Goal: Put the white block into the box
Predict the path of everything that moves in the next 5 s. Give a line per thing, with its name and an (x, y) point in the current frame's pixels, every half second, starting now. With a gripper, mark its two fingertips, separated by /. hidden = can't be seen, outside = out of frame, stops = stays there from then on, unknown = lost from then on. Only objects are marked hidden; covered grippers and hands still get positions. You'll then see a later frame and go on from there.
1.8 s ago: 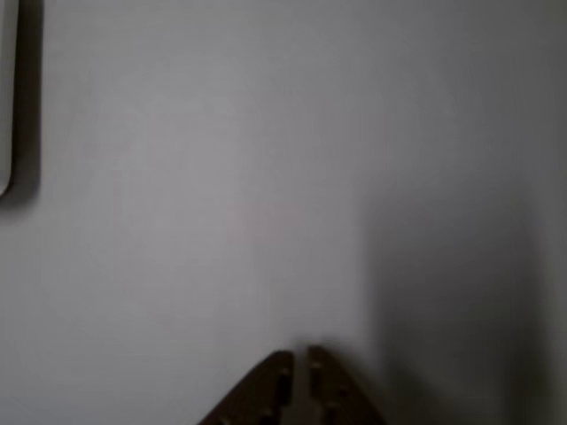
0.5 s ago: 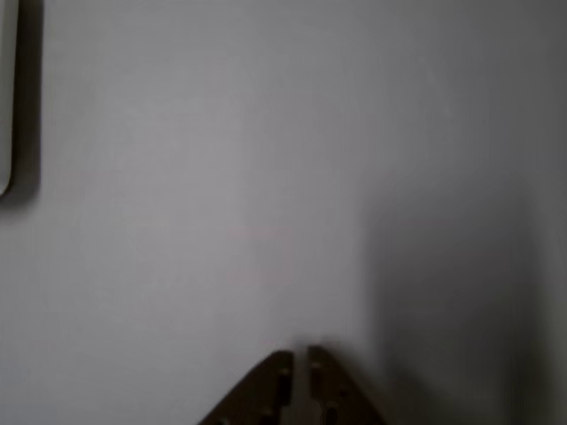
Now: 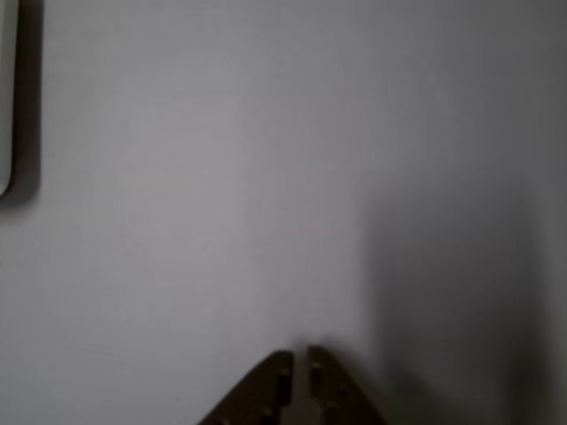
white block: hidden hidden hidden hidden (355, 22) (323, 76) (300, 135) (282, 221) (276, 294) (280, 306) (278, 311)

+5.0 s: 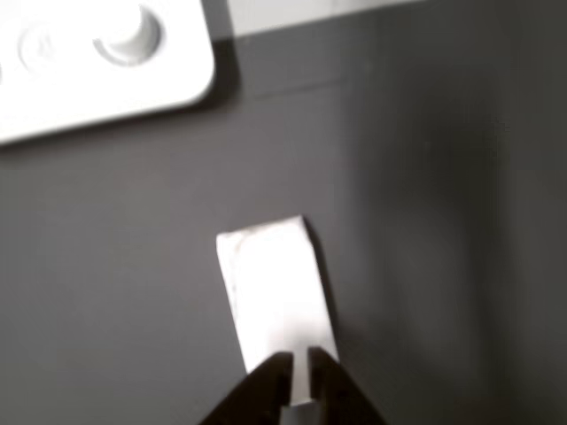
white block: (278, 311) (268, 317) (258, 322) (262, 310) (248, 305) (229, 318) (217, 336) (216, 342) (218, 343) (219, 344) (209, 345)
black gripper: (285, 353)/(315, 348) (285, 353)/(315, 348) (285, 353)/(316, 348) (240, 346)/(314, 347) (169, 347)/(314, 346) (121, 351)/(314, 346) (109, 353)/(313, 345) (112, 353)/(313, 345) (117, 352)/(313, 345) (128, 349)/(313, 345) (116, 352)/(313, 345)

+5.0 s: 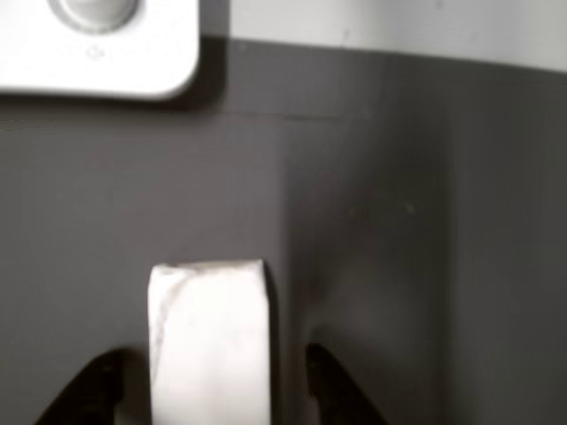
white block: (209, 345) (213, 348) (215, 347) (216, 346) (217, 346) (224, 337) (231, 327) (232, 329) (234, 330) (238, 332) (253, 332)
black gripper: (116, 352)/(313, 345) (99, 356)/(313, 345) (102, 355)/(313, 345) (104, 354)/(313, 345) (123, 351)/(313, 345) (139, 348)/(313, 345) (152, 346)/(313, 345) (161, 344)/(314, 345) (162, 344)/(314, 345) (172, 343)/(314, 345) (193, 343)/(317, 346)

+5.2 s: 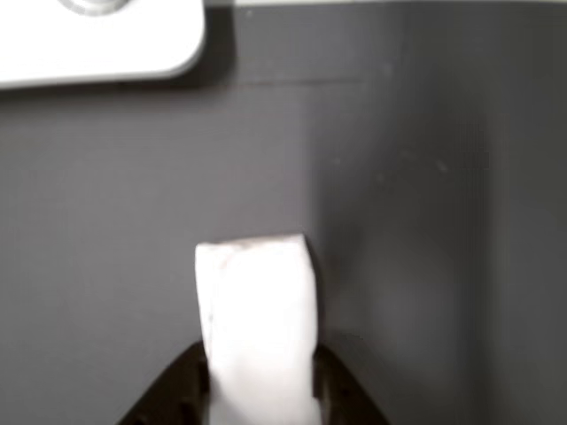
black gripper: (202, 343)/(319, 346) (204, 343)/(320, 346) (204, 343)/(320, 346) (204, 343)/(319, 346) (204, 343)/(319, 346) (204, 343)/(319, 346) (204, 343)/(319, 346) (204, 343)/(319, 346) (204, 343)/(319, 346) (204, 343)/(318, 346) (186, 345)/(317, 346)

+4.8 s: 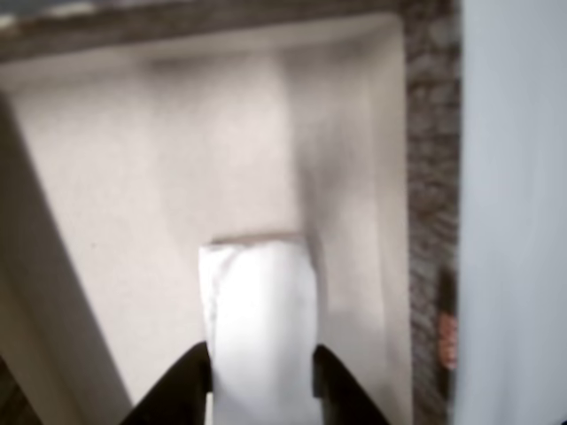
white block: (261, 332) (251, 330) (240, 328) (219, 336) (258, 311) (337, 309) (448, 335) hidden hidden hidden hidden
black gripper: (204, 343)/(318, 346) (160, 348)/(315, 346) (116, 352)/(313, 345) (112, 353)/(313, 345) (176, 347)/(313, 345) (239, 346)/(314, 346) (285, 353)/(315, 348) stops

